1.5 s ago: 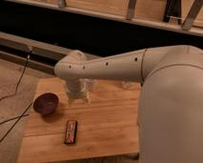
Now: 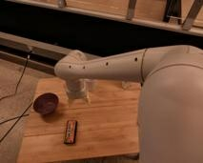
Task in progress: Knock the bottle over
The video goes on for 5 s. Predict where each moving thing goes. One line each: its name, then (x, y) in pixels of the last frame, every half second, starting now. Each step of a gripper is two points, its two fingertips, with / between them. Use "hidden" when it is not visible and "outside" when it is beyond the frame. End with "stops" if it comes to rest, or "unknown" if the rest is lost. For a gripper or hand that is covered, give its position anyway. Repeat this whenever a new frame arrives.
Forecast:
robot's right gripper: (71, 107)/(91, 105) (71, 107)/(91, 105) (71, 107)/(91, 105) (81, 103)/(100, 101) (91, 92)/(108, 93) (99, 86)/(115, 88) (103, 82)/(118, 83) (106, 76)/(121, 77) (107, 73)/(122, 73) (113, 71)/(119, 71) (119, 70)/(120, 70)

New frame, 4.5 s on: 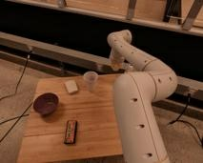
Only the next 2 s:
robot's right gripper: (113, 71)/(119, 71) (119, 70)/(120, 70) (127, 73)/(128, 73) (135, 77)/(136, 77) (130, 76)/(131, 76)

